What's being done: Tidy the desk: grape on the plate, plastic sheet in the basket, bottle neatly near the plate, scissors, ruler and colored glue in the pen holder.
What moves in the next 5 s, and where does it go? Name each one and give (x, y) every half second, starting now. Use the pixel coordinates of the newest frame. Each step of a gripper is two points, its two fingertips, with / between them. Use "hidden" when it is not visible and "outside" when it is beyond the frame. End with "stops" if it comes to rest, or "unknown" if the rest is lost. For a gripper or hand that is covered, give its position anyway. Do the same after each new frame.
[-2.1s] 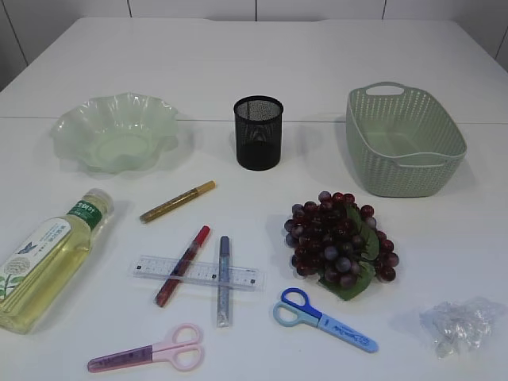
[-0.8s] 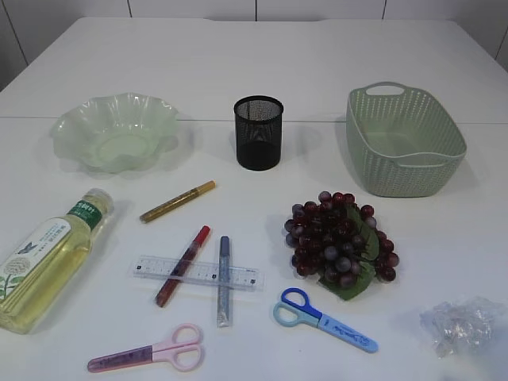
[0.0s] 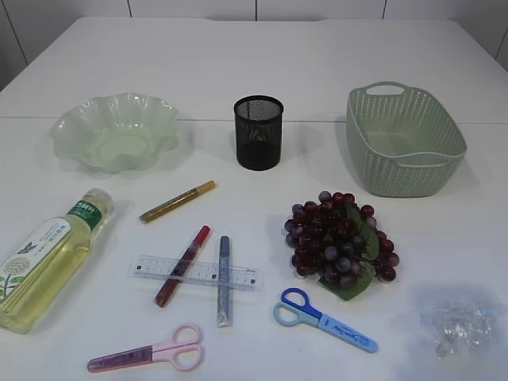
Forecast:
bunch of dark red grapes with green leaves: (340, 243) (340, 243) (340, 243) (340, 243) (340, 243) (340, 244) (340, 246) (340, 247) (340, 247) (338, 240) (318, 215)
robot's right gripper: outside (472, 223)/outside (367, 174)/(413, 187) (290, 171)/(338, 182) (290, 200)/(333, 204) (284, 233)/(326, 233) (287, 240)/(328, 238) (292, 239)/(327, 237) (300, 243)/(317, 242) (300, 238)/(310, 237) (289, 200)/(299, 200)

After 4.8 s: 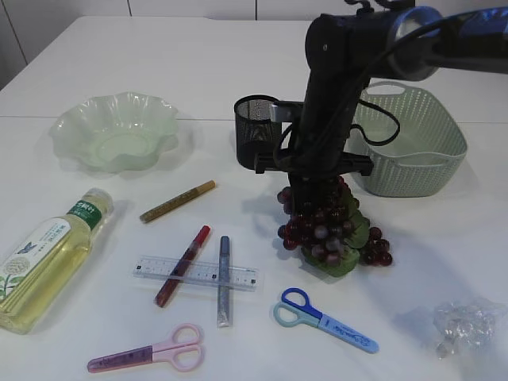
bunch of dark red grapes with green leaves: (329, 225) (303, 194) (294, 158) (273, 118) (222, 87) (189, 57) (208, 28) (220, 8) (219, 5) (219, 2) (219, 1)
robot's left gripper: outside outside outside outside (36, 151)/(73, 161) (84, 143)/(114, 154) (105, 152)/(132, 162) (173, 126)/(197, 138) (193, 77)/(217, 89) (205, 23)/(231, 28) outside
robot's right gripper: (295, 214)/(305, 214) (270, 183)/(280, 183) (266, 136)/(277, 137) (244, 92)/(256, 96) (196, 30)/(210, 40) outside outside outside outside outside outside

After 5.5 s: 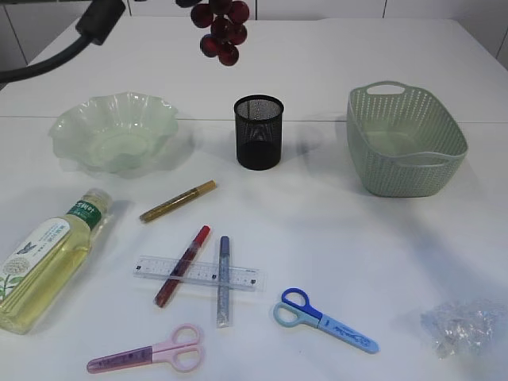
bunch of dark red grapes with green leaves: (220, 0) (216, 0) (208, 0) (208, 0) (205, 0) (195, 0) (180, 0) (159, 0) (138, 0) (152, 0) (111, 5)

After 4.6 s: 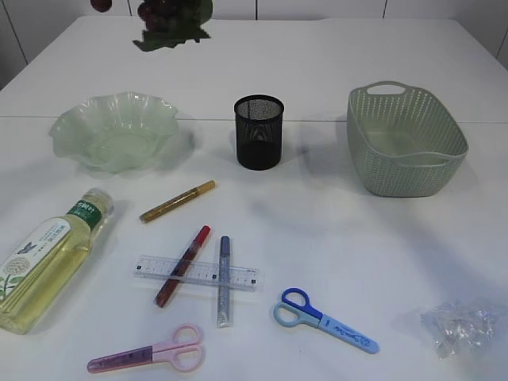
bunch of dark red grapes with green leaves: (155, 0) (108, 6) (98, 21) (102, 48) (112, 80) (119, 98) (122, 111) (128, 121) (124, 127) stops
robot's left gripper: outside outside outside outside (100, 58)/(104, 58) (108, 89)/(112, 89) (110, 111)/(114, 111) (107, 111)/(122, 111) (99, 109)/(125, 109) (94, 24)/(121, 27) (148, 10)/(164, 23)
robot's right gripper: outside outside (289, 24)/(335, 44) (333, 45)/(380, 48) (342, 47)/(389, 48) (351, 49)/(399, 46) (353, 49)/(401, 46) (354, 49)/(402, 46) (354, 49)/(402, 46) (354, 49)/(402, 46) (347, 48)/(394, 47)

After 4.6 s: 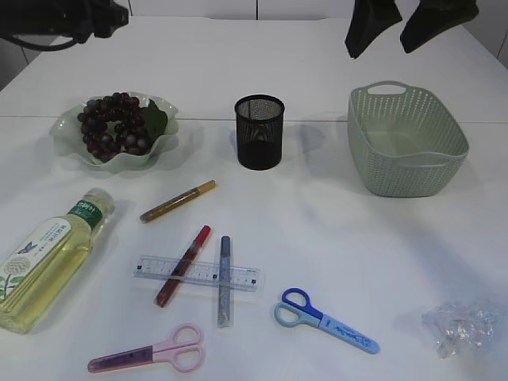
robot's left gripper: (102, 11)/(129, 14) (143, 25)/(159, 36) (50, 98)/(77, 99) (3, 102)/(40, 98) outside/(23, 76) outside/(25, 67) outside/(28, 63) outside/(29, 63) outside/(29, 63) outside/(29, 63) outside/(20, 52)
robot's right gripper: (354, 49)/(402, 46) (346, 48)/(394, 47) (345, 48)/(393, 47) (367, 70)/(417, 67) (440, 190)/(500, 186) outside (469, 330)/outside (442, 333)/(487, 315) (438, 341)/(483, 322) (437, 340)/(481, 322) (448, 335)/(470, 326)

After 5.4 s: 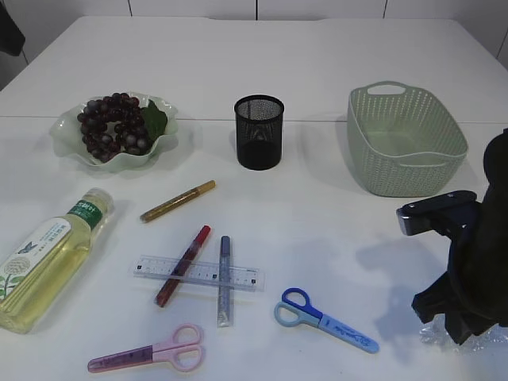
crumpled clear plastic sheet: (464, 332) (481, 346) (450, 253) (437, 101) (437, 95) (435, 103) (419, 140) (412, 156) (410, 158) stops
robot's left gripper: outside/(18, 46) outside/(23, 44) outside/(23, 44) outside/(23, 43) outside/(24, 43) outside/(24, 43) outside/(24, 43) outside/(20, 45) outside/(14, 48) outside/(20, 85) outside/(48, 172)
robot's right gripper: (455, 337)/(470, 331) (478, 346)/(493, 339) (438, 269)/(455, 265) (418, 103)/(435, 99) (420, 66)/(436, 61) (429, 100)/(444, 97) (406, 129)/(420, 129) (392, 130)/(423, 129) (407, 79)/(440, 79) (434, 55)/(474, 62) (476, 83)/outside

